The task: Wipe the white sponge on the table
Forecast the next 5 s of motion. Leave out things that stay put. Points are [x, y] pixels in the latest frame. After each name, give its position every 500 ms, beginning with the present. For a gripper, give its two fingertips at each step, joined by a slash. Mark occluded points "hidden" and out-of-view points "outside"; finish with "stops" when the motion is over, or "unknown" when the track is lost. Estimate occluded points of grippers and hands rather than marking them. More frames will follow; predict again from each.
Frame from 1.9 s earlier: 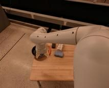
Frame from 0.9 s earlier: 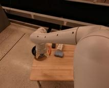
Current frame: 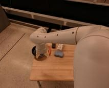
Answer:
robot's right gripper: [38, 58]/[48, 57] [37, 54]/[48, 53] [37, 52]/[48, 51] [40, 51]/[51, 51] [48, 48]/[58, 49] [49, 48]/[59, 50] [49, 48]/[59, 50] [53, 50]/[62, 52] [55, 51]/[64, 54] [58, 55]/[66, 58] [57, 54]/[65, 56]

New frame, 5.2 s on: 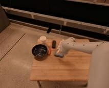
blue-gray sponge: [59, 54] [59, 54] [59, 54] [59, 54] [59, 54] [59, 54] [60, 54] [59, 54] [59, 56] [63, 57] [67, 59]
robot's right gripper: [57, 54]/[65, 57] [57, 57]/[65, 58] [57, 52]/[65, 53] [57, 54]/[65, 55] [57, 55]/[65, 55] [60, 55]/[62, 55] [61, 54]/[63, 55] [60, 55]/[62, 56] [59, 58]/[61, 59] [60, 61]/[62, 61] [69, 59]/[71, 60]

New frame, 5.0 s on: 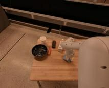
blue-gray sponge: [67, 59] [66, 55] [62, 55] [58, 55] [56, 57] [56, 58] [56, 58] [55, 59] [55, 60] [54, 61] [54, 61]
robot's right gripper: [69, 59]/[71, 60] [66, 56]/[68, 56] [62, 54]/[64, 55] [58, 56]/[60, 57] [56, 58]/[58, 59] [56, 58]/[58, 59] [56, 58]/[58, 59] [59, 57]/[61, 58] [55, 57]/[57, 58] [54, 60]/[56, 61] [54, 61]/[56, 62]

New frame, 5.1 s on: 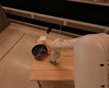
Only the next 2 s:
blue-gray sponge: [53, 61] [53, 61] [66, 59] [64, 57] [62, 55]
robot's right gripper: [54, 61]/[56, 62] [54, 61]/[56, 62] [66, 59]/[68, 60] [67, 58]/[69, 59] [63, 55]/[66, 55]

